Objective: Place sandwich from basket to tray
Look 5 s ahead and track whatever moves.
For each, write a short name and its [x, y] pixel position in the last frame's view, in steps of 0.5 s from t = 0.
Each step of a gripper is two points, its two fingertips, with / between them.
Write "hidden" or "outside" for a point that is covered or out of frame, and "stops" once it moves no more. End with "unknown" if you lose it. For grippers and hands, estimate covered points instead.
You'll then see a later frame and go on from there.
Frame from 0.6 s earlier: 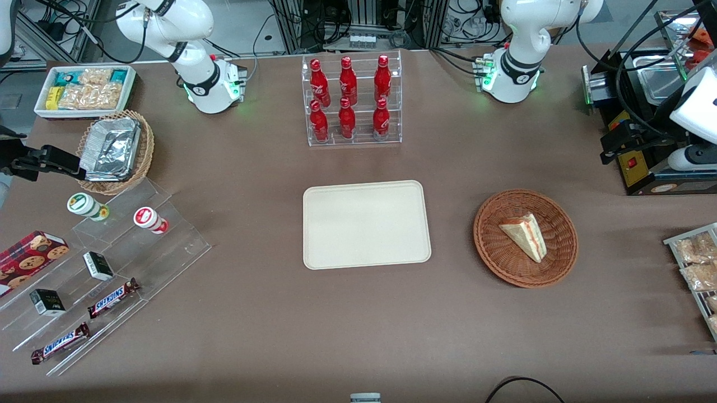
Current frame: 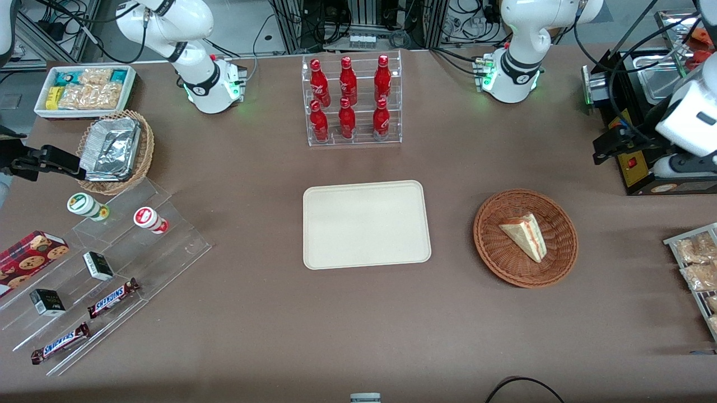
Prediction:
triangular sandwich: [525, 236] [525, 236] [525, 236] [526, 236] [528, 236] [515, 234] [467, 228] [404, 232] [374, 236] [368, 234] [364, 231]
gripper: [596, 160]/[644, 158] [562, 199]/[599, 189] [537, 217]/[563, 201] [522, 231]/[545, 214] [515, 236]/[532, 223] [533, 226]/[540, 221] [469, 214]/[475, 212] [397, 209]/[403, 207] [370, 217]/[375, 216] [362, 219]/[367, 219] [354, 220]/[377, 219]

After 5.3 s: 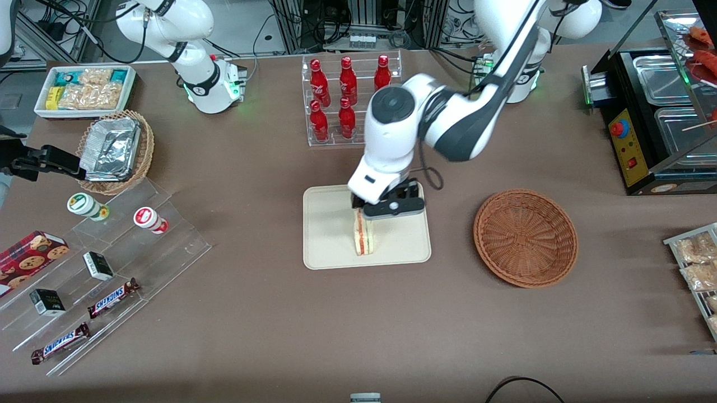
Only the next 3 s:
gripper: [365, 213]/[401, 208] [446, 201]/[487, 189] [561, 187]/[607, 179] [618, 171]/[668, 169] [610, 164]/[661, 167] [602, 163]/[653, 166] [613, 149]/[664, 150]

